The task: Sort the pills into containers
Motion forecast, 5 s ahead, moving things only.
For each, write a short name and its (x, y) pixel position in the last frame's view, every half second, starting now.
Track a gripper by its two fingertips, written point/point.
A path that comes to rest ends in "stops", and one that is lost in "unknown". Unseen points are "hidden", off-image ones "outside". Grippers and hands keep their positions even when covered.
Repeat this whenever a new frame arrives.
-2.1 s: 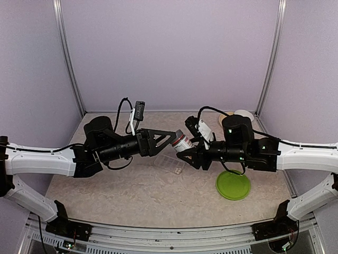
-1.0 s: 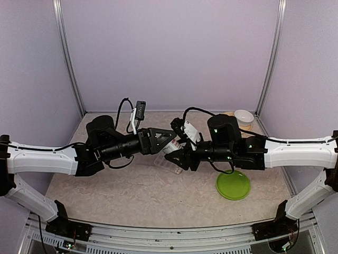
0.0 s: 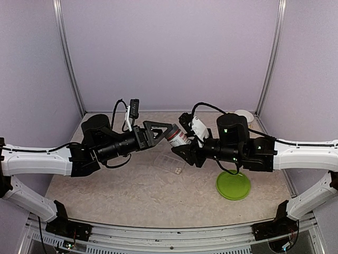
orange pill bottle with grey lid: (180, 140) (178, 143) (176, 144) (169, 151) (167, 153) (173, 149) (175, 150) (177, 151) (179, 152) (183, 154) (184, 161)
robot's left gripper: (163, 131)/(172, 126) (165, 134)/(174, 128) (164, 134)/(174, 128) (164, 135)/(174, 128) (160, 132)/(170, 125) (157, 136)/(168, 127) (164, 141)/(173, 134) (168, 141)/(174, 137) (171, 142)/(176, 140) (173, 143)/(176, 145) (171, 148)/(172, 155)
robot's right gripper: (172, 149)/(180, 139) (171, 151)/(178, 141) (168, 153)/(176, 143) (163, 160)/(169, 149) (160, 166)/(166, 153) (168, 157)/(175, 144) (172, 156)/(179, 143) (174, 157)/(181, 145) (175, 160)/(182, 148) (178, 162)/(182, 152) (179, 170)/(179, 162)

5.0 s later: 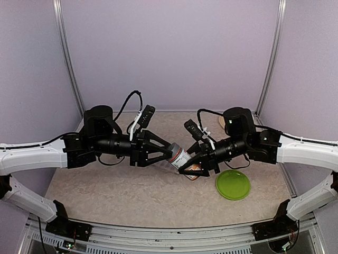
orange pill bottle with grey lid: (184, 161) (184, 160) (186, 157) (183, 157) (165, 144) (148, 137) (140, 134) (136, 133) (135, 133) hidden hidden
robot's left gripper: (171, 148)/(172, 155) (173, 146)/(175, 156) (174, 146)/(177, 150) (171, 146)/(174, 149) (150, 132)/(157, 134) (137, 130)/(146, 131) (133, 126)/(142, 127) (131, 127)/(140, 129) (128, 127)/(146, 131) (144, 142)/(162, 146) (155, 155)/(170, 157)
robot's right gripper: (179, 170)/(179, 162) (179, 167)/(180, 158) (181, 164)/(183, 154) (179, 164)/(187, 145) (182, 158)/(193, 141) (186, 157)/(200, 141) (189, 158)/(204, 143) (190, 159)/(204, 143) (191, 162)/(206, 147) (193, 162)/(208, 149) (195, 161)/(210, 150)

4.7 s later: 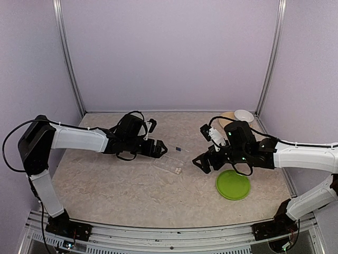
small white pill bottle: hidden hidden hidden hidden hidden (112, 150) (112, 150) (112, 150) (112, 150) (112, 150) (122, 146)
robot's left gripper: (151, 147)/(167, 150) (156, 157)/(170, 159) (160, 164)/(175, 167) (167, 172)/(182, 176) (138, 135)/(156, 135) (105, 135)/(123, 131) (105, 145)/(118, 144) (107, 144)/(117, 142) (109, 143)/(117, 142) (111, 143)/(115, 143) (115, 140)/(120, 139)

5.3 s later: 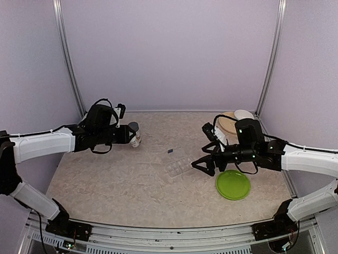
small white pill bottle: (134, 141) (166, 154) (179, 167) (184, 169) (185, 163) (185, 155) (186, 151) (181, 152) (182, 151) (185, 148) (190, 143)
small white bottle cap: (131, 135) (161, 149) (174, 161) (179, 163) (180, 156) (180, 147) (180, 143) (175, 145) (176, 143) (179, 141) (185, 136)
robot's left gripper: (130, 133)/(135, 133) (167, 145)/(169, 148) (180, 155)/(179, 161) (184, 158)/(183, 163) (184, 156)/(184, 162) (183, 143)/(187, 145) (180, 135)/(190, 141) (184, 135)/(191, 143) (185, 137)/(190, 144) (182, 139)/(188, 146) (179, 138)/(185, 145)
robot's right gripper: (193, 164)/(203, 149) (190, 167)/(189, 152) (191, 176)/(180, 163) (186, 180)/(176, 170) (181, 176)/(178, 170) (182, 159)/(183, 152) (179, 156)/(180, 150) (173, 158)/(175, 154) (173, 157)/(175, 152) (179, 153)/(181, 149) (186, 145)/(189, 141)

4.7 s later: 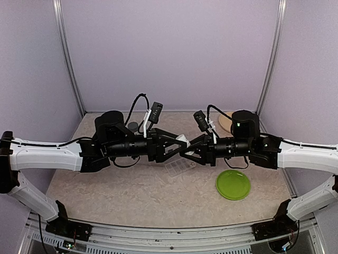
small white pill bottle: (187, 147) (193, 140) (185, 152) (184, 151) (186, 149) (187, 149) (188, 149) (191, 151) (193, 150) stops
small white bottle cap: (181, 139) (188, 132) (180, 143) (179, 143) (180, 142) (179, 141) (174, 143) (161, 148) (148, 160) hidden hidden
robot's left gripper: (181, 139)/(187, 145) (176, 136)/(182, 141) (182, 134)/(189, 138) (186, 138)/(192, 142) (184, 138)/(190, 143) (183, 138)/(186, 140) (182, 136)/(184, 137) (168, 139)/(172, 139) (145, 159)/(150, 159) (136, 166)/(144, 166) (138, 158)/(152, 158)
robot's right gripper: (181, 152)/(183, 148) (187, 146)/(189, 141) (179, 158)/(180, 153) (177, 158)/(179, 153) (179, 155)/(181, 150) (180, 153)/(182, 148) (182, 156)/(184, 151) (186, 158)/(188, 152) (188, 156)/(190, 150) stops

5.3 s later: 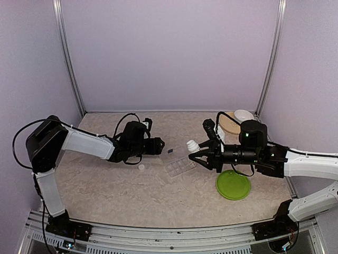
small white pill bottle: (194, 149) (194, 149) (195, 150) (194, 153) (194, 157) (195, 165) (196, 174) (194, 175) (194, 176) stops
clear plastic pill organizer: (178, 162) (178, 162) (178, 162) (179, 164) (180, 167) stops
robot's left gripper: (151, 144)/(164, 144) (158, 152)/(166, 153) (155, 155)/(162, 156) (159, 161)/(165, 162) (163, 168)/(170, 169) (164, 172)/(172, 173) (157, 162)/(172, 164) (153, 162)/(170, 164) (150, 161)/(168, 163) (149, 160)/(166, 162) (148, 160)/(166, 162)
robot's right gripper: (190, 155)/(192, 150) (191, 155)/(194, 150) (190, 157)/(193, 151) (190, 158)/(192, 152) (190, 160)/(193, 154) (191, 171)/(194, 166) (193, 182)/(197, 177) (191, 181)/(195, 176) stops

